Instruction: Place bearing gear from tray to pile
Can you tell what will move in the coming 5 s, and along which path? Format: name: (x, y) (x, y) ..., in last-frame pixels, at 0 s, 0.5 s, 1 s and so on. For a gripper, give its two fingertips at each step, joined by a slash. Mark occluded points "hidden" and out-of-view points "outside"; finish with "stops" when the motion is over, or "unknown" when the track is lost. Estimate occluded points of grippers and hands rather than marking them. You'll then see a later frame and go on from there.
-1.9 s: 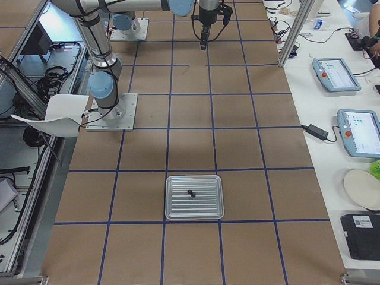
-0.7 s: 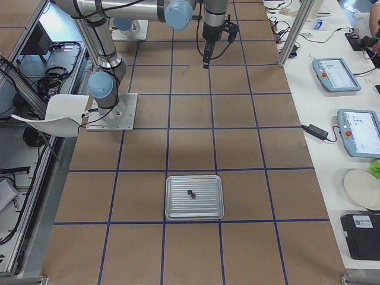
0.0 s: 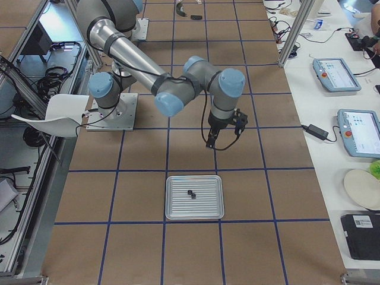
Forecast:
small black bearing gear: (194, 195) hidden hidden hidden hidden (192, 198) (193, 194) (194, 191) (199, 177) (215, 126) (226, 84)
robot's right gripper: (214, 132)/(209, 148) (203, 177)/(196, 196) (198, 187)/(190, 205) (199, 186)/(191, 200) (199, 187)/(193, 200) (198, 188)/(193, 198) (196, 191)/(194, 196) (197, 191)/(195, 195) (206, 171)/(205, 176) (226, 120)/(226, 124) (224, 75)/(225, 78)

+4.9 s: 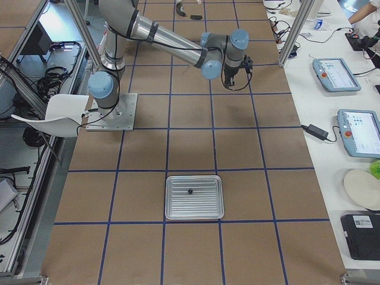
small black bearing gear: (227, 87) (220, 73) (213, 59) hidden hidden (213, 59) stops
robot's left gripper: outside outside outside outside/(211, 0) (214, 2)/(214, 9) (218, 19)/(218, 27) (218, 36)/(218, 44) (218, 48)/(218, 56) (216, 53)/(215, 60) (215, 55)/(214, 61) (214, 57)/(214, 60)
robot's right gripper: (226, 83)/(227, 87) (217, 60)/(217, 63) (212, 55)/(213, 59) (221, 54)/(222, 65) (230, 84)/(228, 96) (226, 128)/(222, 143) (205, 163)/(204, 181) (194, 179)/(192, 197) (193, 182)/(190, 197) (192, 185)/(190, 194) (190, 185)/(189, 190)

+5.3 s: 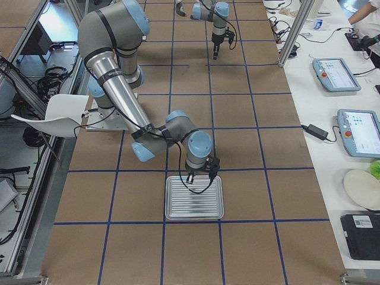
small black bearing gear: (189, 182) (194, 142) (199, 102) (203, 62) (209, 60) (214, 60) (220, 57) stops
robot's left gripper: (216, 56)/(215, 58) (224, 30)/(224, 32) (223, 3)/(223, 5) outside outside/(204, 1) (198, 6)/(198, 8) (196, 9)/(196, 11) (195, 10)/(195, 12) (197, 5)/(198, 11) outside/(214, 5) (222, 7)/(223, 15)
robot's right gripper: (192, 174)/(191, 178) (206, 130)/(204, 134) (211, 83)/(209, 85) (206, 60)/(204, 62) (207, 58)/(204, 61) (215, 49)/(209, 58) (225, 45)/(219, 56) (221, 43)/(216, 54) (215, 34)/(213, 47) (216, 31)/(215, 43) (221, 30)/(220, 42)

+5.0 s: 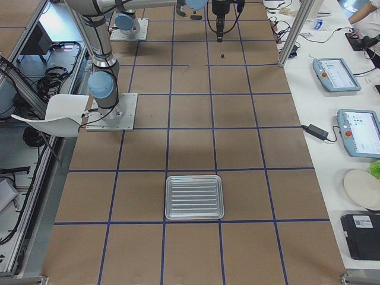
robot's left gripper: (222, 8)/(224, 15) (226, 26)/(228, 33) (224, 41)/(226, 48) (222, 48)/(225, 55) (222, 51)/(224, 57) (222, 53)/(222, 54) (226, 40)/(226, 41) (225, 15)/(226, 16) (213, 1)/(213, 2) outside (195, 6)/(195, 7)

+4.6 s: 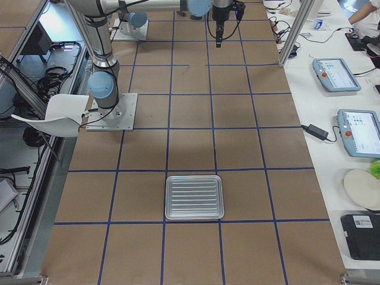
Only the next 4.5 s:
robot's left gripper: (198, 0)/(198, 1) (194, 7)/(194, 8) (193, 8)/(193, 9) (194, 8)/(194, 9) (195, 7)/(195, 9) (197, 2)/(197, 6) outside outside outside outside

